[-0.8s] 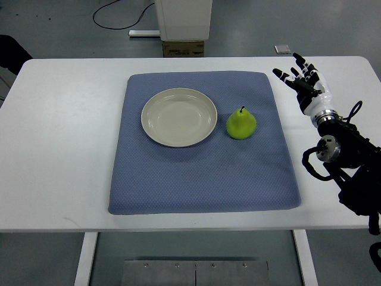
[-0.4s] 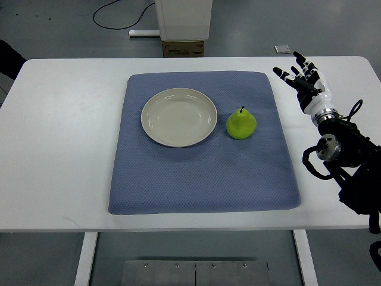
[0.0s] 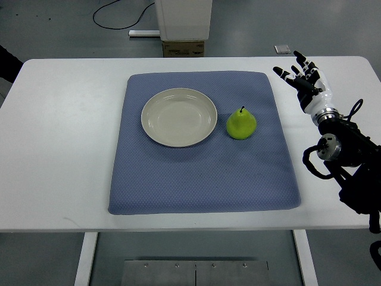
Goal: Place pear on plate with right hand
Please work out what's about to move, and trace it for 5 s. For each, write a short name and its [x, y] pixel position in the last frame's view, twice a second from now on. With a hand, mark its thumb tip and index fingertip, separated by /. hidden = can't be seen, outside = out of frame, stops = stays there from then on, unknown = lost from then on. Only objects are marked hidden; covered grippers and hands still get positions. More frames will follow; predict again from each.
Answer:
right robot hand: [274, 68]/[295, 52] [274, 62]/[295, 45] [273, 55]/[294, 38] [269, 57]/[288, 38] [248, 63]/[264, 37] [226, 84]/[235, 43] [218, 110]/[220, 68] [224, 122]/[224, 81] [233, 131]/[232, 91] [237, 138]/[236, 99] [236, 142]/[235, 105]

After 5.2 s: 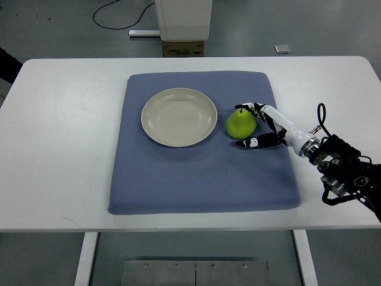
green pear: [241, 125] [243, 126] [239, 94] [189, 76] [180, 88] [182, 109] [183, 117] stops
right robot hand: [236, 143]/[235, 107] [237, 136]/[239, 107] [233, 105]/[237, 74] [183, 88]/[185, 54] [175, 99]/[175, 66] [177, 121]/[175, 89] [179, 131]/[176, 97] [185, 134]/[181, 94] [194, 122]/[194, 82] [221, 101]/[231, 65] [251, 77]/[269, 53]

